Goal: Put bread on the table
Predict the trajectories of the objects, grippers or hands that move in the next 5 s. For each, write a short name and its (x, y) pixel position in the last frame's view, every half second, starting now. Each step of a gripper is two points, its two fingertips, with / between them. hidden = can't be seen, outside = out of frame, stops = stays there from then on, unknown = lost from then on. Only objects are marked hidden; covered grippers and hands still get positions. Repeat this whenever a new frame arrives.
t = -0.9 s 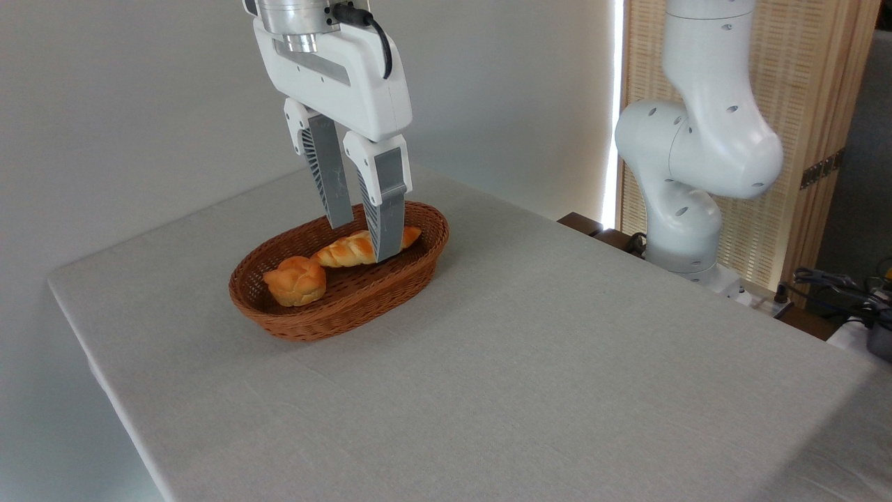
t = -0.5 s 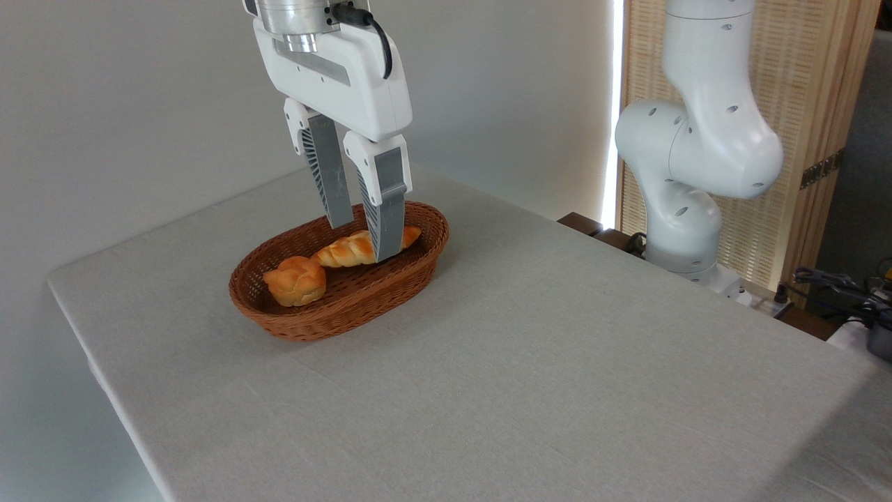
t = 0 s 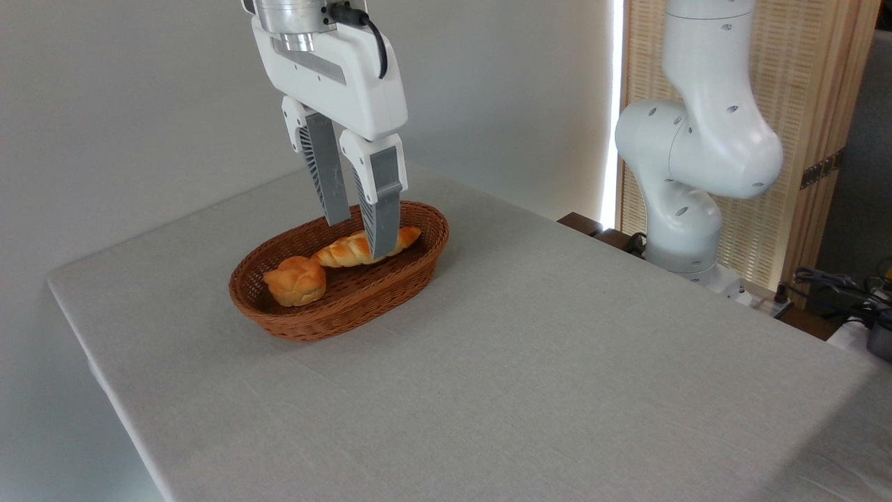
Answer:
long braided bread: (365, 248) (365, 248) (365, 248) (365, 247) (365, 244) (365, 243) (367, 248) (371, 247) (346, 235) (337, 287) (350, 348)
robot gripper: (339, 222)/(382, 257) (332, 212)/(364, 244) (350, 220)/(373, 245) (356, 229)/(375, 252) (356, 240)/(373, 263) (355, 248)/(371, 272) (358, 252)/(367, 268) (360, 247)/(368, 261) (331, 233)/(343, 246) (321, 283)/(336, 298) (334, 343)/(349, 360)

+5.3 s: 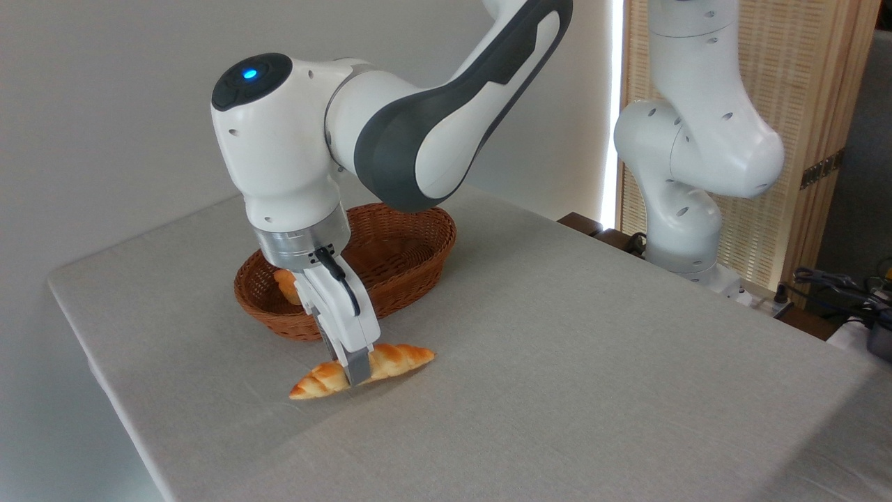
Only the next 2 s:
long braided bread: (362, 371) (366, 384) (369, 395) stops
robot gripper: (347, 367)/(361, 383) (343, 360)/(367, 395) (339, 334)/(375, 379) (351, 279)/(398, 320) (341, 236)/(391, 272)

